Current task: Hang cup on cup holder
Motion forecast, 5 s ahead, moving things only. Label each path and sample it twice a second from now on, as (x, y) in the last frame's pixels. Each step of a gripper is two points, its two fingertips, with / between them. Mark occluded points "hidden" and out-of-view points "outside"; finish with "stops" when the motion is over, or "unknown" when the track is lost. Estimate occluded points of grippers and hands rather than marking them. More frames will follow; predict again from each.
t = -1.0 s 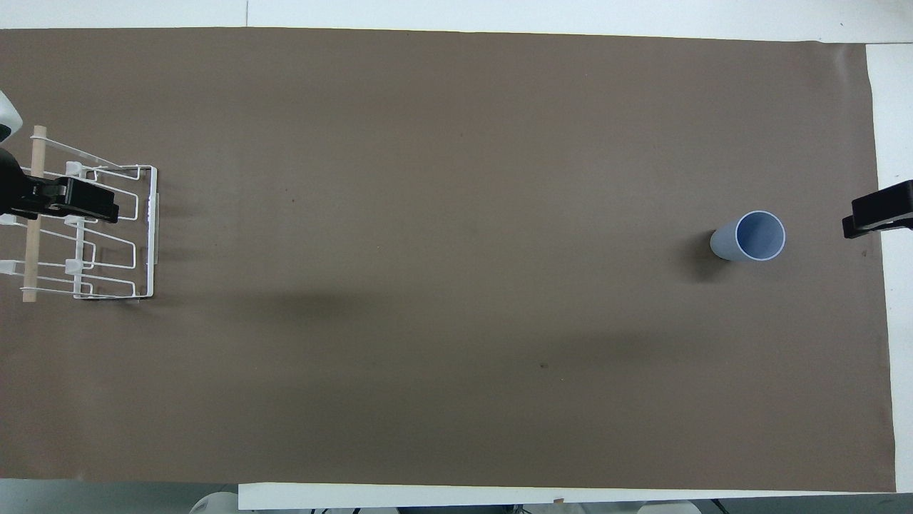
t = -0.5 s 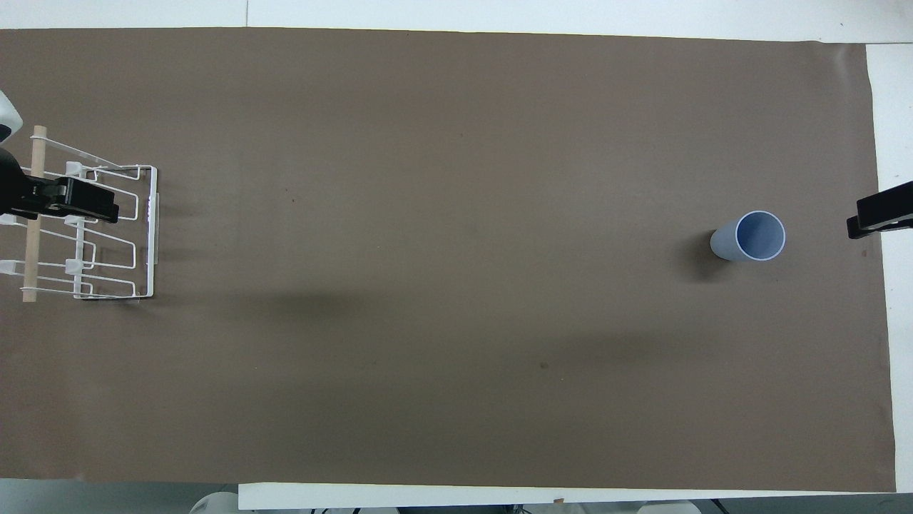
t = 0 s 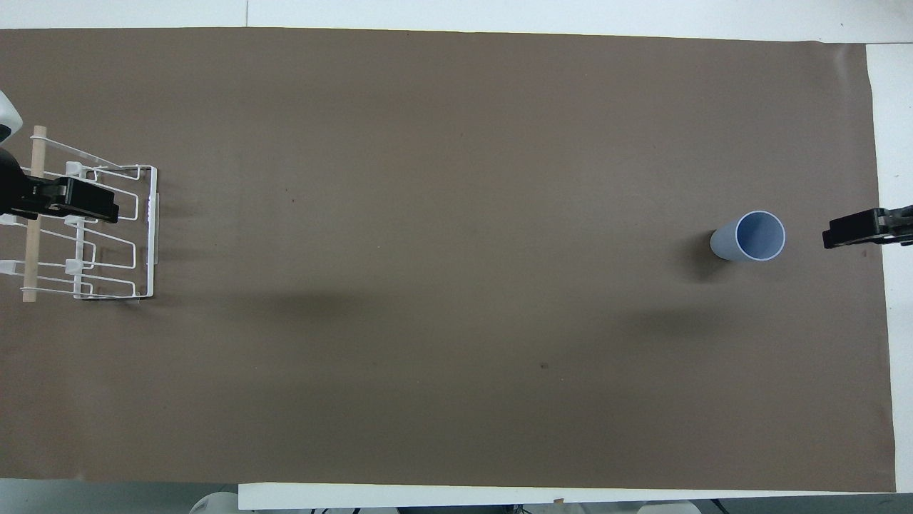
light blue cup: (749, 237) (749, 237) (749, 237) (747, 238) (735, 242) (657, 247) (543, 255) (439, 275) (398, 282) stops
robot's left gripper: (109, 212)/(33, 210) (112, 212)/(37, 209) (113, 219)/(38, 216) (103, 217)/(27, 224) (93, 215)/(17, 225) (96, 198)/(26, 230) (211, 166)/(175, 233) (296, 181)/(287, 259) (353, 225)/(355, 303) (370, 247)/(371, 319) (393, 256)/(392, 315)
robot's right gripper: (901, 236)/(829, 239) (823, 231)/(767, 234) (794, 234)/(755, 237) (774, 238)/(760, 239) (774, 239)/(772, 240) (664, 248)/(662, 248) (544, 261)/(543, 261) (462, 283)/(461, 283) (413, 294)/(411, 293) stops

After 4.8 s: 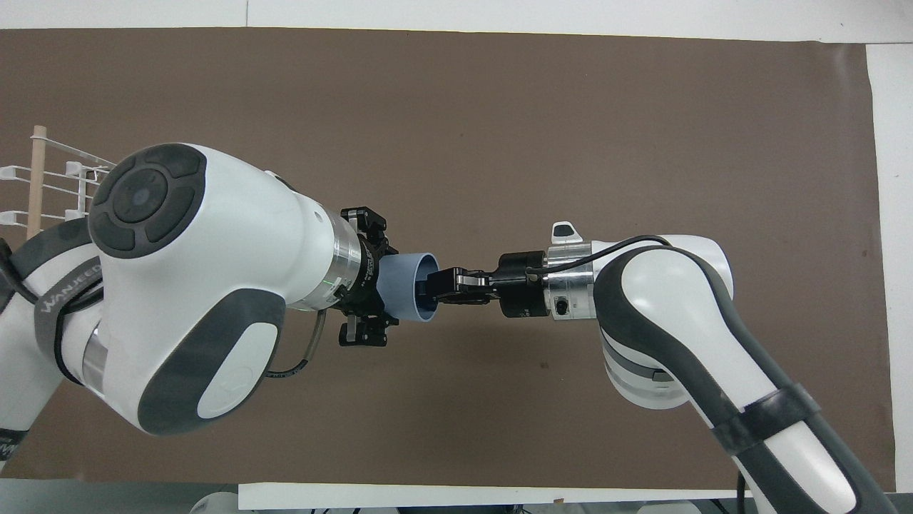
light blue cup: (391, 286) (397, 287) (330, 260) (192, 223) hidden (41, 126) (40, 133) (43, 142) (46, 147) hidden (101, 178)
robot's left gripper: (389, 255)/(389, 317) (394, 257)/(394, 315) (342, 237)/(342, 295) (185, 193)/(171, 249) (77, 130)/(47, 178) (56, 111)/(29, 157) (52, 119)/(29, 164) (50, 130)/(30, 176) (54, 129)/(33, 179) (50, 120)/(30, 177) (2, 143)/outside
robot's right gripper: (415, 293)/(414, 293) (419, 292)/(416, 291) (445, 272)/(423, 260) (551, 221)/(520, 209) (668, 200)/(626, 206) (864, 189)/(795, 201) outside/(860, 235) outside/(839, 243) stops

